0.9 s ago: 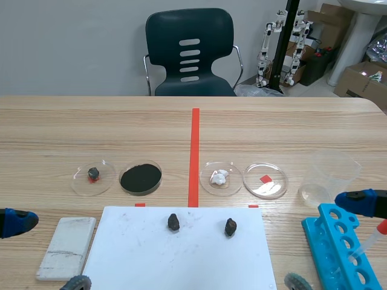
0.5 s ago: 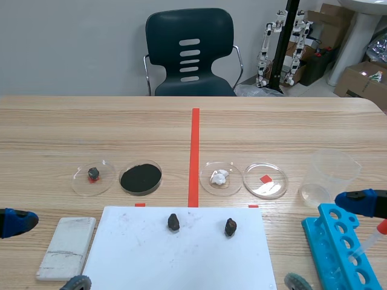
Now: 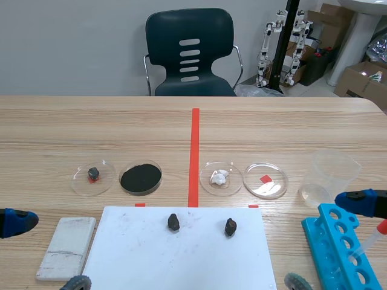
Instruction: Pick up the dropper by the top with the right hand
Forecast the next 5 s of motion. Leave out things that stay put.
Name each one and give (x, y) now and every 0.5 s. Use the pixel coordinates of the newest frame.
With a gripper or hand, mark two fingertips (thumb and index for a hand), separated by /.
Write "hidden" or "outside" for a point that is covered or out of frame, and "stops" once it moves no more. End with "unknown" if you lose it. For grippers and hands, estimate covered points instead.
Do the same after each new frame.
right robot hand: (290, 279)/(337, 199) (292, 275)/(340, 199) outside outside (347, 235)/(386, 193) (351, 235)/(386, 195) (356, 234)/(386, 198) (362, 231)/(386, 200) (367, 229)/(386, 202) (375, 227)/(386, 205) (380, 224)/(386, 210)
robot's right gripper: (293, 283)/(339, 203) (295, 280)/(342, 202) outside outside (357, 243)/outside (352, 236)/outside (358, 239)/outside (365, 238)/outside (372, 235)/outside (376, 233)/outside outside

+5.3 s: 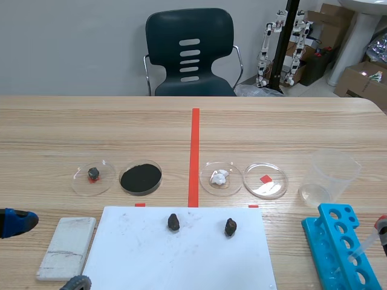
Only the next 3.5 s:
clear plastic dropper with red top: (365, 244) (377, 244) (386, 205) (368, 199) (363, 206) (359, 213) stops
right robot hand: (380, 223)/(386, 213) outside outside (386, 161)/(386, 151) (383, 169)/(386, 159) (378, 178)/(386, 166) stops
robot's right gripper: outside outside outside outside (386, 182)/outside outside stops

